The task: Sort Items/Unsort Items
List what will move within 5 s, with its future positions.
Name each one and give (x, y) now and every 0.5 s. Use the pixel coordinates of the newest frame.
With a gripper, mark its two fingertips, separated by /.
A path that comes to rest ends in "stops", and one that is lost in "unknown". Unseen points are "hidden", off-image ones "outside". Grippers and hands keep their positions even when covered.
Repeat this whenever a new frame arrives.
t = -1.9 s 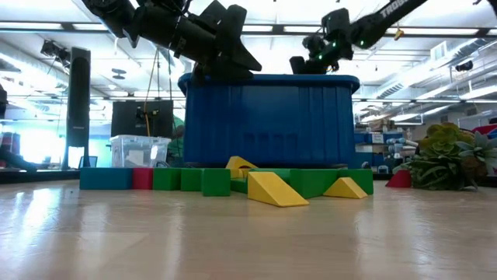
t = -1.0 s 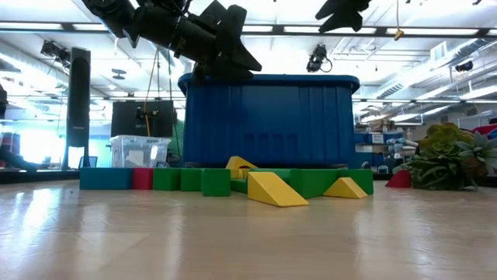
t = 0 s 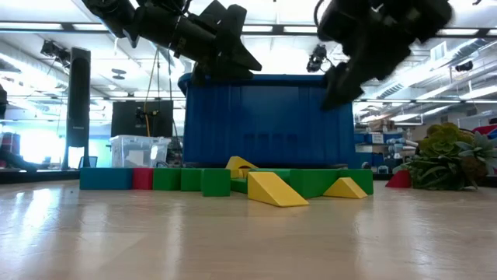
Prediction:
small yellow triangular block: (346, 188) (346, 188) (345, 187) (344, 187) (339, 187) stops
green cube: (356, 182) (356, 182) (371, 182) (383, 181) (383, 181) (383, 181) (383, 181) (383, 181) (383, 181) (388, 182) (394, 182)
right gripper: (322, 107)/(331, 103) (332, 176)/(360, 179) (337, 180)/(354, 188) (342, 184)/(348, 195) (342, 184)/(347, 190) (341, 177)/(346, 180) (340, 176)/(345, 180) (342, 165)/(348, 170) (334, 169)/(338, 173) (328, 181)/(330, 185) (327, 177)/(329, 182)

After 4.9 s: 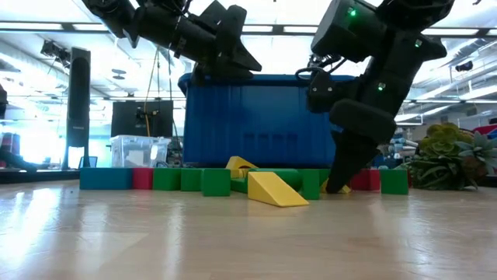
yellow wedge block: (273, 191) (273, 191) (273, 191) (273, 191) (273, 191) (273, 191) (273, 191) (273, 191) (273, 191) (255, 191) (220, 193)
green rectangular block: (308, 184) (308, 184) (308, 184) (308, 184) (308, 184) (308, 184) (308, 184) (308, 184) (308, 184) (315, 184) (329, 184)
right gripper: (328, 187)/(331, 193) (319, 136)/(322, 141) (310, 84)/(314, 88) (301, 43)/(306, 47) (295, 41)/(300, 48) (289, 40)/(295, 50) (285, 43)/(291, 51) (277, 76)/(289, 80) (261, 135)/(291, 142) (255, 158)/(291, 175) (243, 163)/(274, 180)

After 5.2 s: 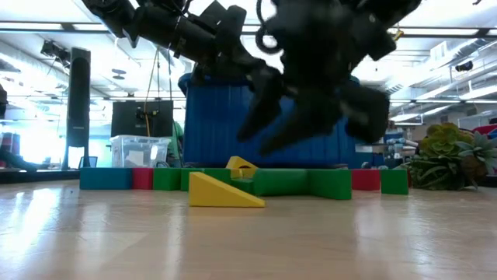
yellow wedge block: (220, 193) (220, 193) (220, 193) (220, 186) (264, 100) (308, 18) (308, 44) hidden hidden hidden hidden
right gripper: (239, 139)/(262, 153) (222, 133)/(227, 139) (213, 182)/(212, 192) (211, 184)/(211, 193) (255, 98)/(256, 104) (300, 13)/(302, 17) (305, 48)/(309, 51) (318, 84)/(324, 86) (299, 85)/(309, 87) (299, 55)/(306, 61) (300, 33)/(302, 42)

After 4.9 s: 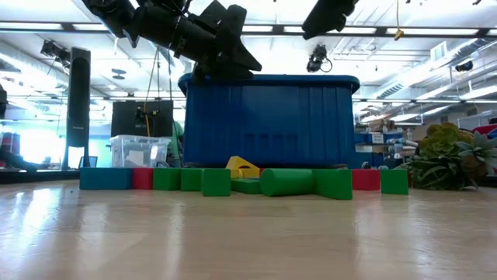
yellow oblong block: hidden hidden hidden hidden hidden hidden hidden (251, 86) (276, 24) hidden hidden
left gripper: (261, 68)/(252, 76) (262, 65)/(253, 73) (253, 76)/(244, 85) (230, 116)/(219, 126) (231, 154)/(213, 159) (232, 171)/(214, 173) (228, 182)/(220, 180) (259, 86)/(251, 87) (280, 19)/(273, 24) (268, 81)/(259, 83) (267, 60)/(257, 63)
right gripper: (302, 30)/(304, 38) (292, 46)/(294, 57) (285, 75)/(288, 84) (291, 118)/(298, 122) (312, 131)/(322, 136) (312, 134)/(324, 138) (310, 131)/(322, 136) (308, 127)/(320, 131) (308, 125)/(319, 131) stops

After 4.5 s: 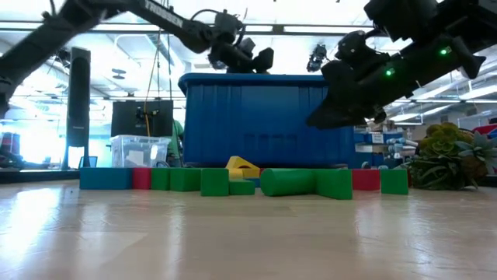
yellow arch block: (242, 167) (242, 167) (242, 167) (242, 167) (242, 167) (242, 167) (242, 167) (245, 167) (258, 149) (283, 83) (297, 30)
left gripper: (268, 81)/(259, 83) (267, 60)/(257, 63) (266, 39)/(256, 43) (262, 27)/(253, 32) (251, 50)/(242, 56) (247, 95)/(236, 101) (246, 155)/(237, 155) (245, 167)/(241, 166) (253, 146)/(249, 145) (280, 84)/(276, 82) (294, 29)/(288, 30)

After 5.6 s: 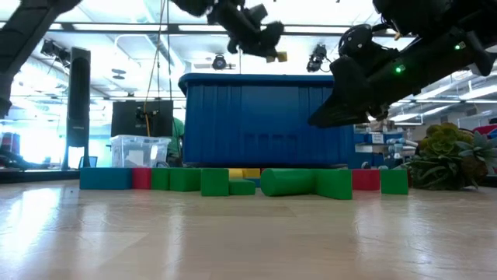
left gripper: (276, 55)/(270, 58) (269, 83)/(262, 85) (266, 86)/(253, 88) (262, 97)/(250, 100) outside outside outside (235, 129)/(231, 124) (234, 141)/(231, 137) (233, 161)/(229, 158) (232, 178)/(229, 176)

